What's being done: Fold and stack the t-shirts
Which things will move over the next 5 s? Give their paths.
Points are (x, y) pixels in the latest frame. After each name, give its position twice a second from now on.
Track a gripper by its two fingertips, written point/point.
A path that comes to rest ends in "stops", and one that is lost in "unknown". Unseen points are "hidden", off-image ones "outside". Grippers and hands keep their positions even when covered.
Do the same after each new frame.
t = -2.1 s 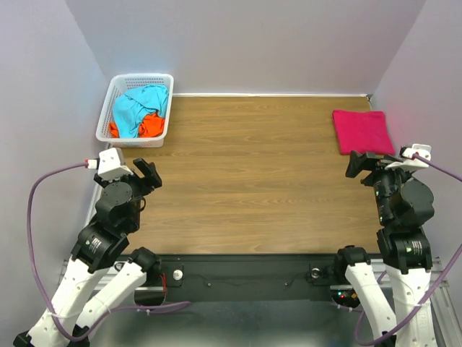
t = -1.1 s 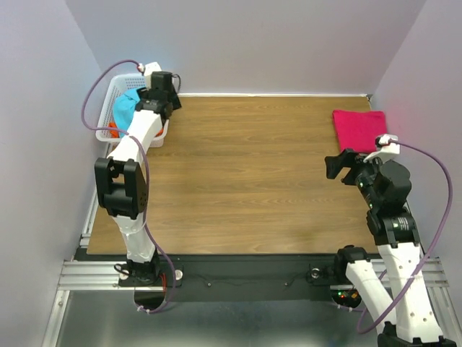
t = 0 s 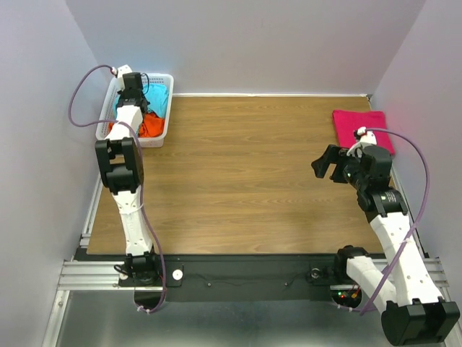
turquoise t-shirt: (139, 108) (129, 86) (143, 109) (143, 115) (143, 116) (143, 116) (166, 115) (190, 115) (214, 114) (287, 189) (296, 217)
robot's left gripper: (137, 104)/(137, 104) (115, 67)/(115, 67) (136, 113)/(142, 111) (136, 102)/(136, 102) (115, 145)/(130, 132) (120, 140)/(129, 131) (118, 122)/(118, 122) (120, 35)/(120, 35) (232, 31)/(232, 31) (266, 88)/(271, 96) (152, 111)/(168, 104)
robot's right gripper: (311, 163)/(333, 164) (311, 163)/(332, 164) (310, 164)/(331, 165) (310, 164)/(331, 165) (309, 169)/(330, 170) (310, 169)/(330, 170) (310, 169)/(331, 170) (311, 168)/(333, 169) (315, 167)/(337, 168) (322, 161)/(346, 163) (320, 162)/(344, 163)

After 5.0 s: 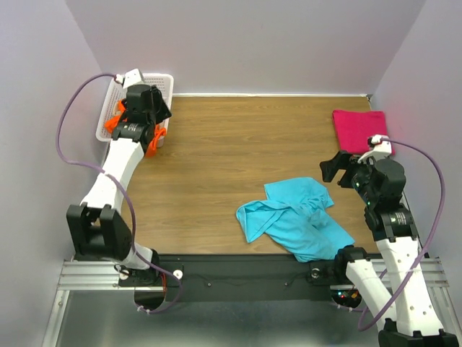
turquoise t-shirt: (296, 218) (296, 218) (296, 218) (296, 218) (296, 218) (296, 218) (295, 218) (286, 187) (274, 138) (266, 139) (263, 161)
robot's left gripper: (150, 114)/(165, 107) (140, 126)/(149, 122) (138, 88)/(138, 87) (166, 88)/(185, 83) (224, 196)/(240, 198) (241, 228)/(250, 231) (235, 222)/(235, 222) (202, 180)/(202, 180) (177, 120)/(177, 120) (143, 104)/(143, 104) (182, 133)/(182, 133)
robot's right gripper: (320, 162)/(343, 164) (318, 162)/(341, 164) (307, 166)/(328, 170) (301, 178)/(320, 185) (307, 182)/(327, 190) (308, 186)/(328, 195) (311, 200)/(327, 208) (329, 177)/(329, 177) (353, 124)/(353, 124) (381, 109)/(381, 109) (343, 123)/(344, 123)

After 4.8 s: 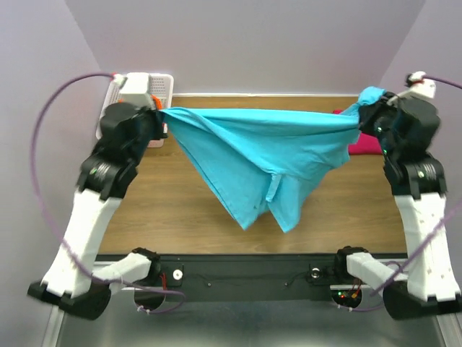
turquoise t-shirt: (261, 153) (266, 173) (266, 173) (266, 173) (266, 173) (266, 173) (257, 146) (256, 120) (253, 119) (253, 134) (252, 155)
robot's left gripper: (163, 114)/(163, 114) (193, 150)/(193, 150) (194, 146)/(194, 146) (194, 146)/(194, 146) (195, 145)/(195, 145) (194, 145)/(194, 145) (186, 133)/(186, 133) (157, 81)/(157, 81) (130, 74)/(130, 74) (147, 69)/(147, 69) (135, 85)/(135, 85)
robot's right gripper: (365, 106)/(365, 106) (322, 144)/(337, 148) (297, 204)/(307, 206) (290, 211)/(300, 215) (284, 213)/(293, 217) (288, 214)/(288, 214) (302, 162)/(302, 162) (360, 74)/(360, 74) (401, 58)/(401, 58) (393, 51)/(393, 51) (451, 71)/(451, 71)

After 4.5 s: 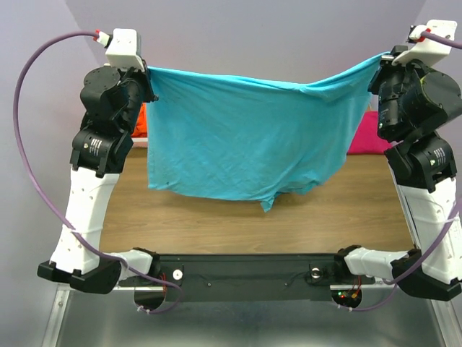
turquoise t-shirt: (253, 134) (252, 155) (252, 176) (247, 195) (248, 184) (249, 174) (249, 170) (248, 171) (248, 172) (252, 174) (258, 172)
robot's left gripper: (147, 69)/(147, 69) (135, 85)/(135, 85) (144, 83)/(144, 83) (188, 135)/(188, 135) (190, 123)/(190, 123) (184, 121)/(184, 121) (174, 111)/(191, 111) (176, 159)/(192, 157) (178, 180)/(191, 177) stops
robot's right gripper: (393, 51)/(393, 51) (451, 71)/(451, 71) (456, 58)/(456, 58) (324, 99)/(324, 99) (313, 112)/(313, 112) (312, 105)/(312, 105) (308, 98)/(323, 99) (330, 151)/(342, 155) (323, 179)/(333, 184) (337, 189)/(337, 189) (342, 195)/(342, 195)

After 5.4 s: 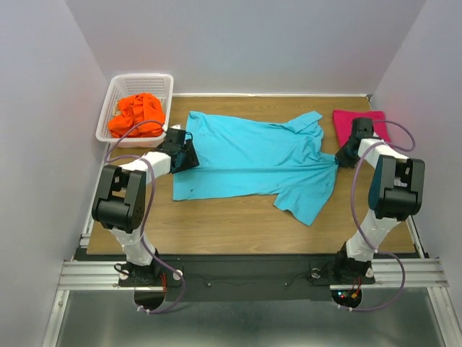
turquoise t-shirt: (258, 160) (258, 161) (258, 161) (258, 161) (258, 161) (258, 161) (259, 155) (262, 122) (261, 107) (259, 117) (270, 81)
robot's left gripper: (182, 168)/(196, 164) (164, 189)/(181, 182) (166, 198)/(180, 192) (170, 197)/(178, 193) (175, 194)/(175, 194) (176, 194)/(176, 194) (171, 188)/(171, 188) (145, 86)/(145, 86) (118, 67)/(118, 67) (140, 55)/(140, 55) (154, 41)/(154, 41)
robot's right gripper: (339, 164)/(340, 165) (336, 172)/(349, 183) (334, 185)/(348, 196) (331, 190)/(346, 200) (328, 185)/(339, 193) (328, 183)/(336, 189) (336, 181)/(336, 181) (373, 91)/(373, 91) (408, 64)/(408, 64) (379, 55)/(379, 55) (381, 33)/(381, 33)

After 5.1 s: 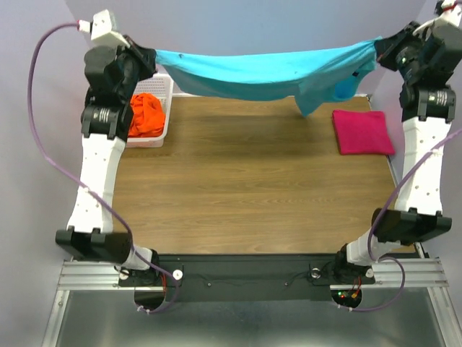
turquoise t-shirt: (272, 74) (260, 131) (254, 162) (254, 160) stops
robot's left gripper: (153, 51)/(153, 51) (165, 164)/(165, 164) (165, 193)/(165, 193) (163, 189)/(163, 189) (166, 189)/(166, 189) (170, 178)/(170, 178) (173, 177)/(173, 177) stops
robot's right gripper: (380, 41)/(380, 41) (343, 147)/(343, 147) (333, 195)/(333, 195) (340, 183)/(340, 183) (337, 181)/(337, 181) (329, 168)/(338, 174) (331, 195)/(337, 200) (328, 200)/(333, 204) (324, 190)/(329, 194) (310, 178)/(314, 182) (325, 174)/(330, 178)

